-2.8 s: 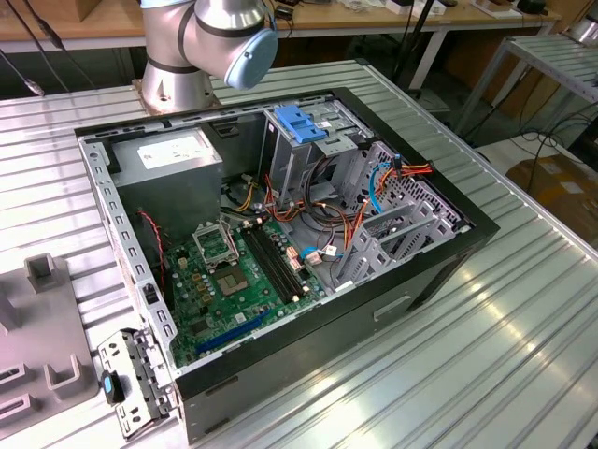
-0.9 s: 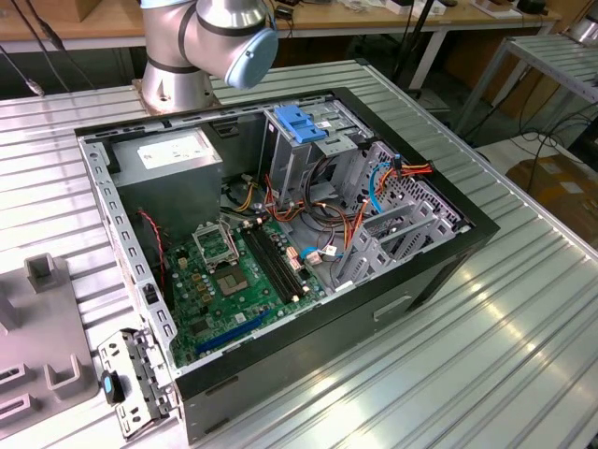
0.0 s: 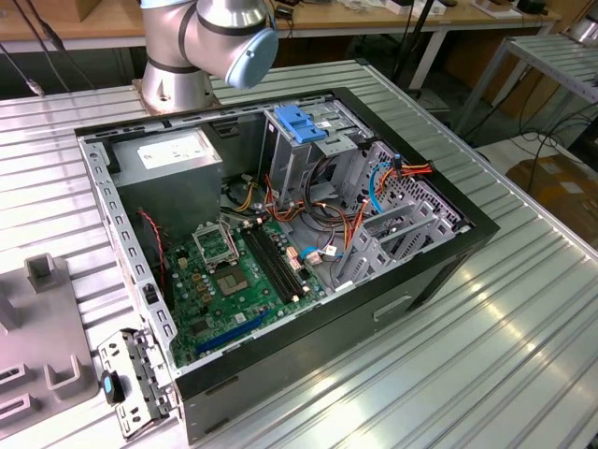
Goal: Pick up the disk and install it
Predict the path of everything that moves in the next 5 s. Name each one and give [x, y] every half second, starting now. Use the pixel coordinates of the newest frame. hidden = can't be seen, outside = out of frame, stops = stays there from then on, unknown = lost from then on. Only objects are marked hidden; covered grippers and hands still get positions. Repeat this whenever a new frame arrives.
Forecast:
hard disk in blue caddy: hidden hidden hidden hidden hidden hidden hidden hidden [2, 158] [4, 152] [6, 145]

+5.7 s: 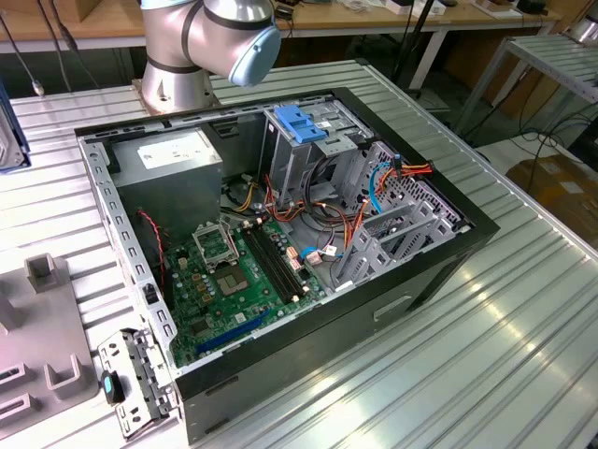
hard disk in blue caddy: [9, 135] [11, 127] [13, 119] [15, 111] [17, 107] [19, 103] [21, 98] [23, 95] [24, 94] stops

